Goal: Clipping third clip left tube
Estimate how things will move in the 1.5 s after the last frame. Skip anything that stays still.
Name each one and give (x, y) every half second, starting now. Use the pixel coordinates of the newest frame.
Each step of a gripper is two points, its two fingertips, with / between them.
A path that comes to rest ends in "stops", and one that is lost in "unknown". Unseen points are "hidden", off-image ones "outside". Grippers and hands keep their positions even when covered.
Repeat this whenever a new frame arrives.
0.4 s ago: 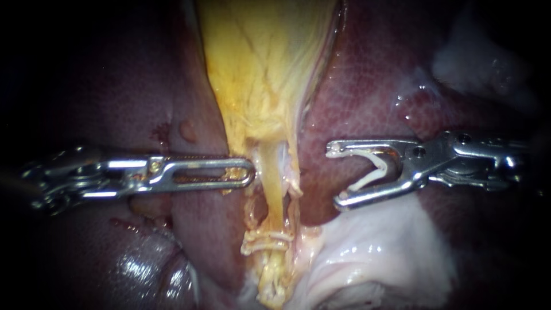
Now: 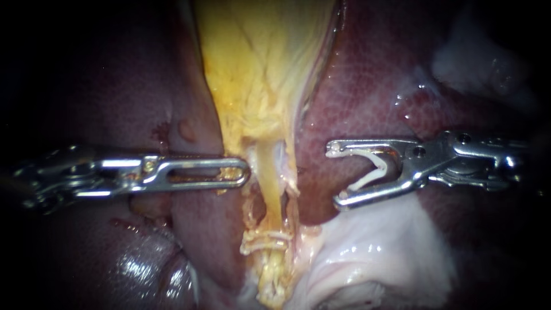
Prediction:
white surgical clip: (362, 170) (336, 189) (294, 215) (268, 226)
yellow gallbladder with ducts: (265, 99) (249, 96) stops
left gripper: (250, 172)/(247, 175) (208, 158)/(205, 161) stops
right gripper: (327, 149)/(335, 202) (303, 167)/(312, 220) (266, 195)/(273, 241) (238, 208)/(248, 252)

